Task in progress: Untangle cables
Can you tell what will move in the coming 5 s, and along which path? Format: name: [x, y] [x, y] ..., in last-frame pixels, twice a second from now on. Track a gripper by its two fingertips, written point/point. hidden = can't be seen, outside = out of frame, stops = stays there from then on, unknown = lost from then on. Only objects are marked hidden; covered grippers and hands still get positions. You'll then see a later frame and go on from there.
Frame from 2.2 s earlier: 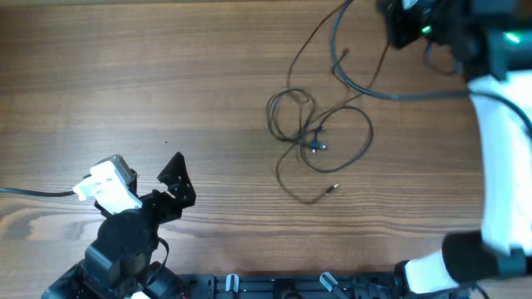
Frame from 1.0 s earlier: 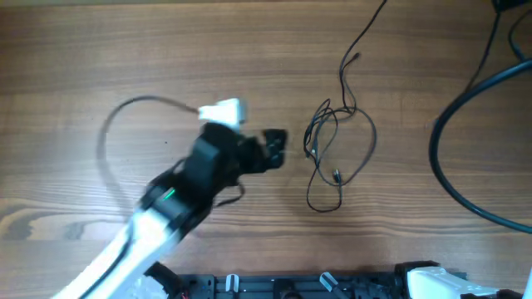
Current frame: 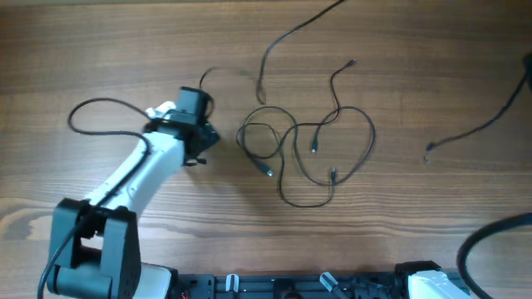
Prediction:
long black cable: [378, 62] [489, 97] [500, 110] [492, 106] [490, 103] stops
dark grey USB cable: [309, 141] [309, 141] [309, 141] [309, 141] [309, 141] [309, 141] [307, 140] [347, 122] [433, 96] [477, 105] [505, 128]
thin black cable: [300, 140] [300, 140] [300, 140] [300, 140] [300, 140] [300, 140] [300, 140] [311, 145] [328, 153] stops
robot's left gripper: [173, 157]/[206, 135] [177, 155]/[213, 139] [158, 144]/[200, 132] stops
robot's right gripper: outside outside outside [530, 43]/outside [401, 87]/[430, 109] [361, 132]/[385, 152] [336, 136]/[347, 146] [389, 59]/[390, 59] outside outside outside

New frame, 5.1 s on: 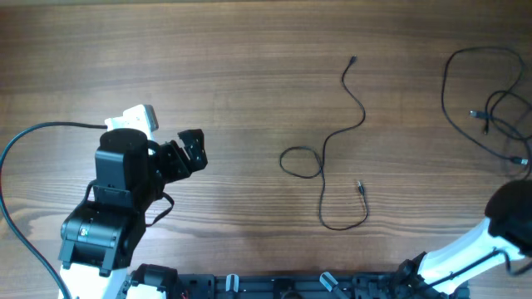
dark grey USB cable: [510, 133] [504, 137] [504, 140] stops
thin black cable: [328, 154] [328, 154] [328, 154] [327, 155] [320, 159] [373, 28] [490, 105] [507, 120] [499, 120] stops
robot's right gripper: outside [514, 65]/outside [364, 77]/[402, 84] [295, 154]/[321, 147] [304, 162]/[305, 162] outside outside outside [474, 64]/[511, 88] [396, 77]/[450, 84] [342, 105]/[386, 111]

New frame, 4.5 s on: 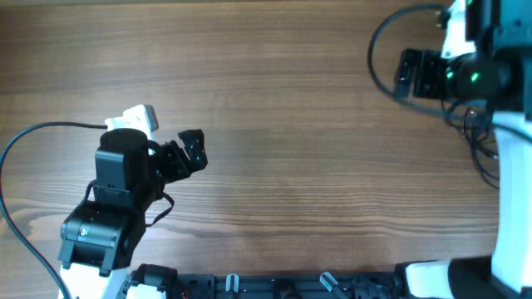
robot's left gripper: [159, 146]/[201, 134] [159, 147]/[201, 134] [159, 147]/[201, 134] [146, 152]/[190, 146] [129, 161]/[165, 150] [138, 162]/[176, 155] stops
robot's right gripper: [396, 77]/[450, 84] [342, 105]/[386, 111] [342, 105]/[386, 111] [341, 99]/[385, 106] [341, 99]/[385, 106] [341, 99]/[385, 106] [341, 98]/[385, 105] [338, 86]/[381, 76] [363, 148]/[404, 142] [384, 153]/[429, 150] [382, 155]/[429, 149]

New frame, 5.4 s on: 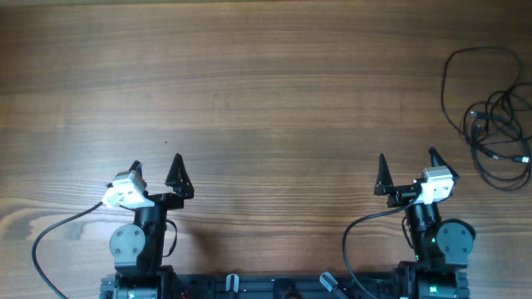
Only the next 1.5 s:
robot's left gripper: [139, 162]/[177, 155] [142, 159]/[185, 158] [147, 157]/[192, 160] [147, 157]/[192, 160]

